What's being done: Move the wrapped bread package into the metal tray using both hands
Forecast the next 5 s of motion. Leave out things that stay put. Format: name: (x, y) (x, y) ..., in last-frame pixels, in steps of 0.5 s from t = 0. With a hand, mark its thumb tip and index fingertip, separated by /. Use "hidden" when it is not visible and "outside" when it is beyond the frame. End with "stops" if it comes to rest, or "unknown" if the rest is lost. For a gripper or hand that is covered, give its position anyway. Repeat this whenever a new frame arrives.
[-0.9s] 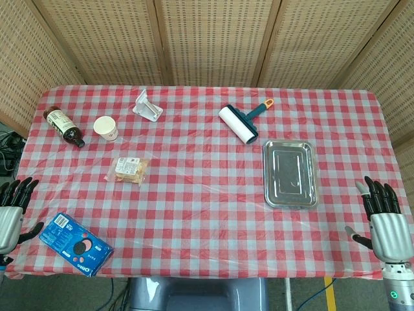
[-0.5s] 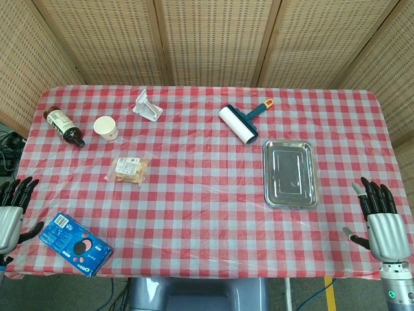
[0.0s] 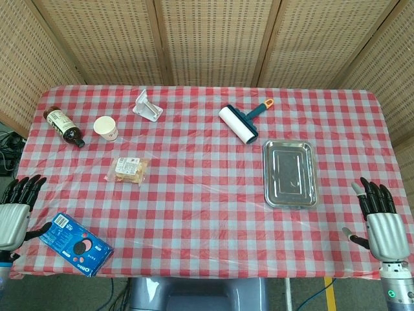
wrapped bread package: (129, 170) (129, 170) (129, 170) (129, 170) (137, 167) (162, 160) (210, 157) (230, 172) (234, 175) stops
left robot hand: (50, 224)/(46, 178) (80, 205)/(83, 159) (110, 188)/(118, 146) (126, 184)/(135, 149) (134, 180)/(143, 153) (155, 172)/(166, 145) (203, 167)/(215, 141) (215, 173)/(232, 137) (174, 172)/(187, 132) (118, 189)/(122, 146) (76, 216)/(72, 171)
right robot hand: (343, 228)/(352, 183) (343, 230)/(352, 184) (345, 228)/(354, 182) (349, 228)/(359, 180) (351, 228)/(362, 179) (351, 226)/(363, 179) (356, 223)/(373, 177) (362, 223)/(381, 177) (362, 222)/(380, 176) (358, 221)/(374, 175) (334, 213)/(342, 163)

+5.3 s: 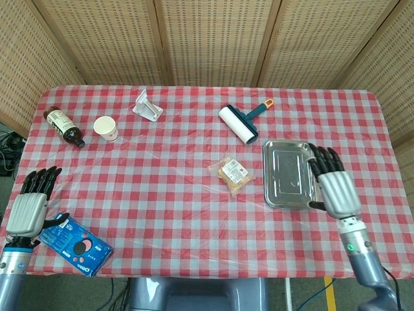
wrapped bread package: (234, 175) (234, 175) (234, 175) (233, 175) (231, 178) (228, 176) (251, 165) (281, 165) (288, 172) (285, 177) (285, 177)
right robot hand: (304, 202)/(302, 149) (255, 192)/(243, 144) (240, 193)/(227, 149) (237, 193)/(225, 153) (237, 193)/(225, 159) (236, 190)/(225, 158) (259, 181)/(250, 147) (287, 179)/(283, 146) (295, 183)/(293, 148) (295, 185)/(294, 145) (301, 185)/(301, 141)

